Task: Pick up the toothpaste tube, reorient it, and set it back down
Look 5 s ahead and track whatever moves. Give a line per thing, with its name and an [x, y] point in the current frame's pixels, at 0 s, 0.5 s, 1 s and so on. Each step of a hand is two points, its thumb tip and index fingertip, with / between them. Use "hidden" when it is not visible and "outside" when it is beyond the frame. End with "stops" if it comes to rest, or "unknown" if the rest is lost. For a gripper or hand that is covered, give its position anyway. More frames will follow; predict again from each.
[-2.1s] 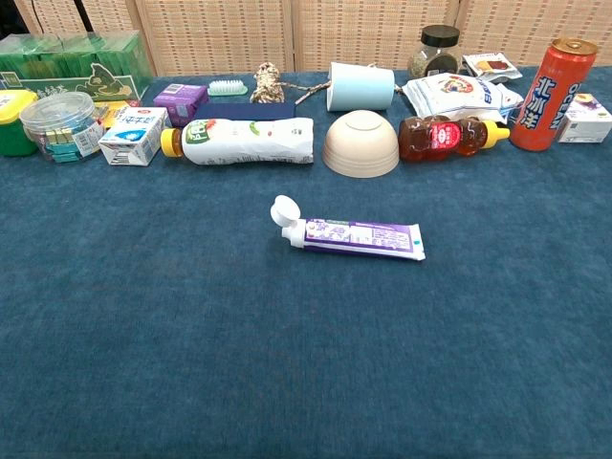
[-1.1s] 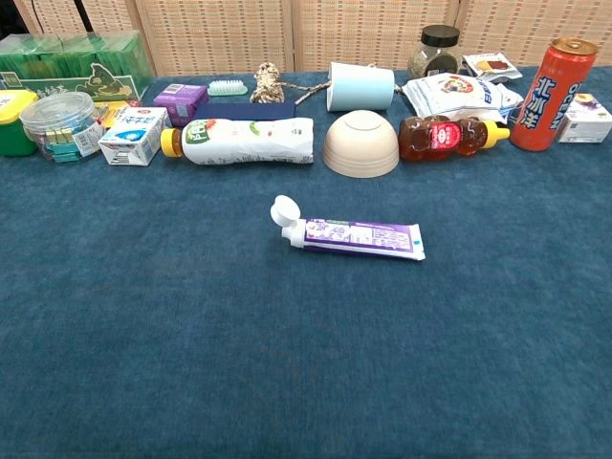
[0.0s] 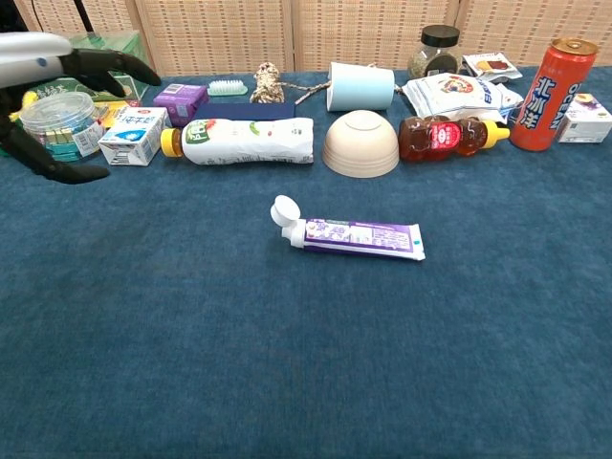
purple and white toothpaste tube: [350, 236] [350, 236] [350, 236] [350, 236] [338, 243] [267, 226] [214, 229] [213, 230] [210, 232] [208, 241] [208, 247]
left robot hand: [107, 172]/[159, 82] [236, 218]/[289, 140] [315, 255]/[354, 201] [334, 259]/[358, 220] [318, 262]/[334, 227] [246, 241]/[260, 211] [165, 249]/[217, 182] [150, 250]/[207, 182] [138, 263]/[197, 210] [143, 283]/[213, 222] [168, 282]/[249, 203]

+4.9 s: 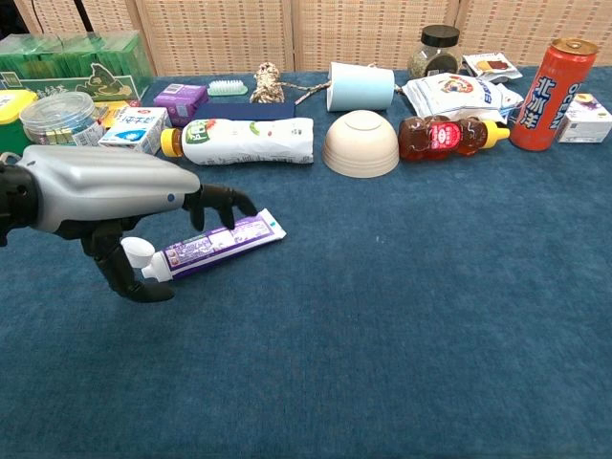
purple and white toothpaste tube: [208, 247] [208, 247] [208, 247] [221, 245] [269, 238] [296, 229] [299, 221] [297, 225] [297, 225] [302, 225] [317, 224]
left robot hand: [172, 294]/[254, 213] [150, 235]/[228, 160] [133, 243]/[215, 177] [154, 262]/[234, 197] [227, 266]/[303, 195] [267, 260]/[340, 187] [268, 249]/[341, 179] [248, 261]/[330, 194] [230, 258]/[311, 195] [278, 254]/[348, 192] [307, 250]/[368, 190]

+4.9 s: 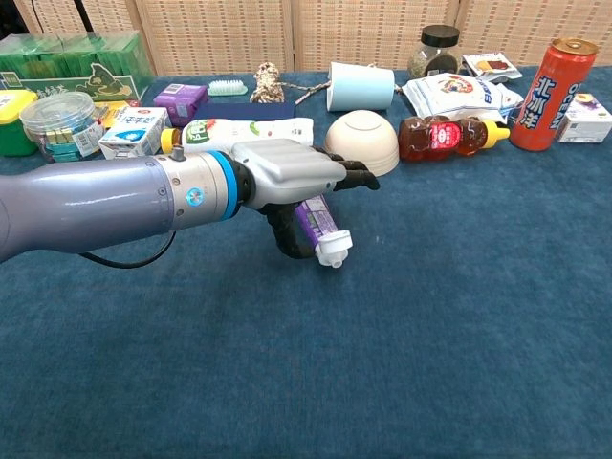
purple and white toothpaste tube: [318, 225] [309, 221] [297, 220] [297, 220] [297, 220] [295, 225] [292, 226] [281, 212] [242, 190] [228, 159] [239, 119]
left robot hand: [315, 251]/[378, 186] [276, 247]/[330, 202] [235, 246]/[291, 197] [278, 243]/[322, 197] [298, 247]/[333, 206] [298, 245]/[322, 213] [299, 239]/[318, 213] [292, 224]/[309, 198] [253, 201]/[274, 177] [238, 170]/[264, 146] [251, 131]/[278, 105]

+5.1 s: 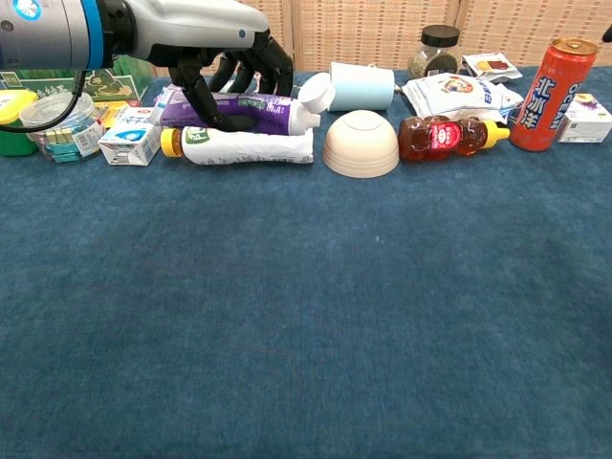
purple and white toothpaste tube: [243, 111] [285, 105] [323, 116] [330, 113] [332, 116] [339, 123] [338, 117] [329, 111] [320, 102] [313, 109] [321, 98]
left robot hand: [255, 122]/[282, 97] [299, 116]/[328, 93] [338, 126]/[365, 104] [345, 124]/[372, 101] [346, 128]/[374, 106] [352, 134]/[379, 113] [350, 127]/[378, 105] [344, 121]/[370, 98] [338, 113]/[363, 88] [326, 120]/[351, 95] [338, 107]/[362, 82]
right robot hand: outside [542, 182]/[484, 46] [501, 182]/[447, 47] [487, 198]/[433, 74] [480, 207]/[427, 87] [485, 195]/[430, 66] [473, 217]/[419, 97] [474, 224]/[420, 108] [466, 229]/[412, 117] [506, 207]/[462, 70] [517, 142]/[502, 34]

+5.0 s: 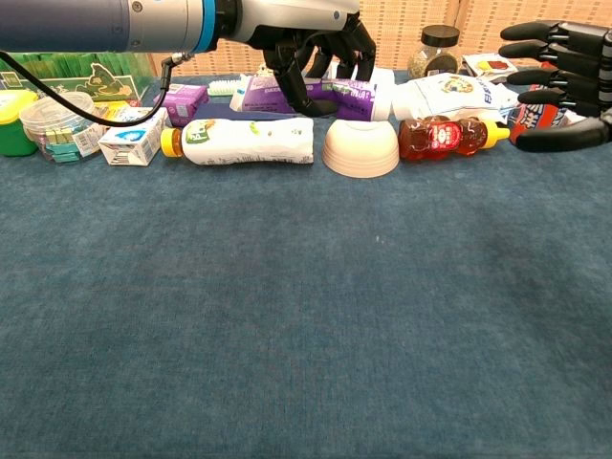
purple and white toothpaste tube: [321, 98] [331, 94] [347, 95] [373, 100] [392, 102] [408, 103] [423, 105] [431, 96] [432, 91] [427, 93] [407, 93]
left robot hand: [338, 107]/[362, 82] [348, 103]/[373, 76] [363, 105]/[388, 77] [387, 111]/[413, 82] [407, 113]/[432, 84] [422, 114]/[444, 84] [438, 115]/[460, 85] [447, 105]/[469, 76] [448, 99]/[469, 68] [443, 101]/[463, 70] [424, 101]/[444, 71]
right robot hand: [517, 142]/[502, 34] [534, 61]/[516, 9] [574, 1]/[523, 11] [567, 0]/[518, 2] [569, 0]/[507, 0] [562, 0]/[496, 0] [551, 0]/[483, 0] [558, 0]/[491, 0] [561, 0]/[492, 0] [553, 0]/[487, 0] [559, 0]/[494, 0]

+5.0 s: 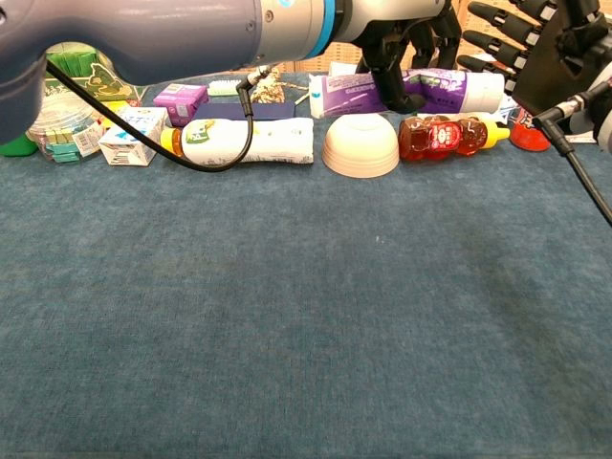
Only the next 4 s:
purple and white toothpaste tube: [407, 93] [358, 102] [323, 143] [315, 202] [316, 228] stops
left robot hand: [424, 101]/[444, 71] [376, 112]/[397, 81] [340, 153]/[362, 127] [326, 189]/[358, 170] [298, 181]/[342, 151] [182, 114]/[222, 94] [24, 86]/[66, 77] outside outside
right robot hand: [559, 0]/[494, 0] [588, 0]/[520, 0] [608, 0]/[557, 0] [610, 0]/[590, 0] [610, 0]/[609, 0] outside outside outside outside

